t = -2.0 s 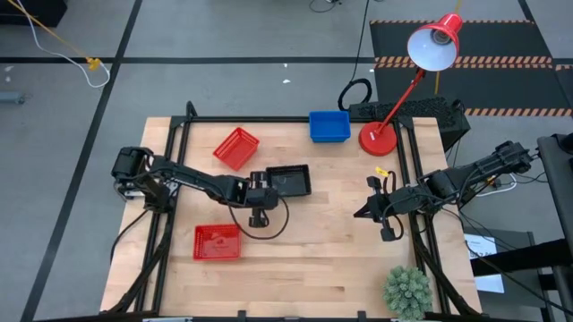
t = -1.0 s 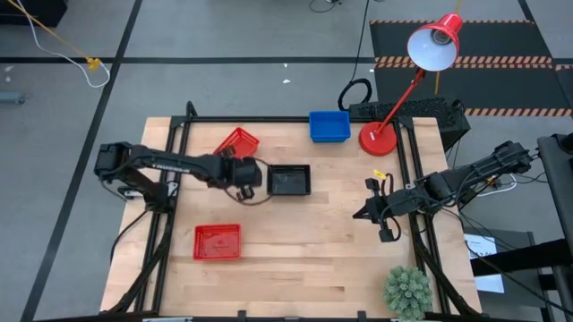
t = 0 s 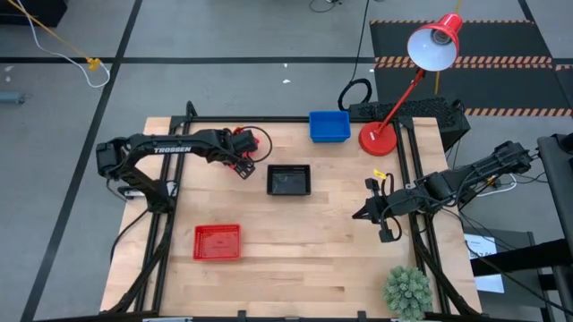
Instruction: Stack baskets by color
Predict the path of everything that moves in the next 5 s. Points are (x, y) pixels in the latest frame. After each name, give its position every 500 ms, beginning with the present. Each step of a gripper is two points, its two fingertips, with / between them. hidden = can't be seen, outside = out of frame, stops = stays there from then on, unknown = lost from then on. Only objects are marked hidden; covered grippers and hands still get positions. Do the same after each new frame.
red plastic basket: (236, 148) (236, 148) (236, 148) (236, 158) (236, 168) (233, 192) (228, 220) (223, 248) (218, 245) (214, 240) (216, 240)
robot's left gripper: (233, 153)/(243, 163) (236, 154)/(244, 163) (233, 160)/(240, 169) (239, 170)/(239, 171) (229, 185)/(229, 185) (223, 212)/(223, 212) (216, 253)/(216, 254) (206, 273)/(206, 273) (199, 263)/(199, 264) (195, 252)/(195, 253) (197, 253)/(197, 256)

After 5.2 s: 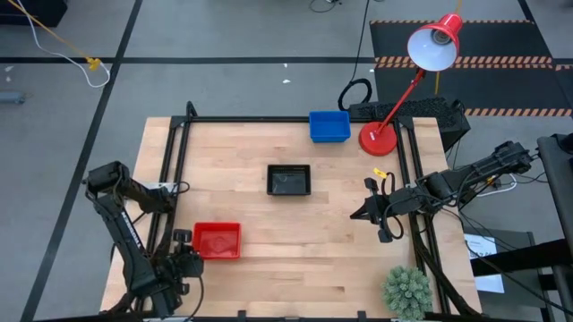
robot's left gripper: (198, 251)/(198, 257) (199, 249)/(199, 262) (224, 218)/(225, 232) (263, 183)/(263, 183) (264, 171)/(264, 172) (245, 168)/(245, 169) (243, 174)/(243, 175) (242, 179)/(242, 179) stops
robot's right gripper: (350, 217)/(350, 216) (350, 217)/(350, 216) (347, 215)/(347, 215) (344, 206)/(344, 206) (343, 191)/(343, 191) (346, 190)/(346, 190) (348, 191)/(348, 191) (349, 191)/(349, 191) (351, 190)/(351, 190) (357, 188)/(357, 188) (362, 186)/(362, 186)

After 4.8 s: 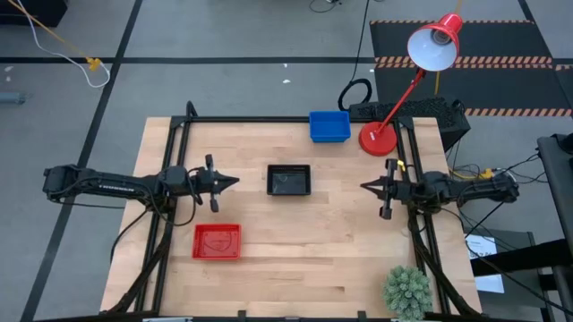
robot's left gripper: (240, 181)/(240, 181) (239, 180)/(239, 180) (236, 184)/(236, 184) (230, 191)/(230, 191) (225, 199)/(225, 199) (224, 195)/(224, 195) stops

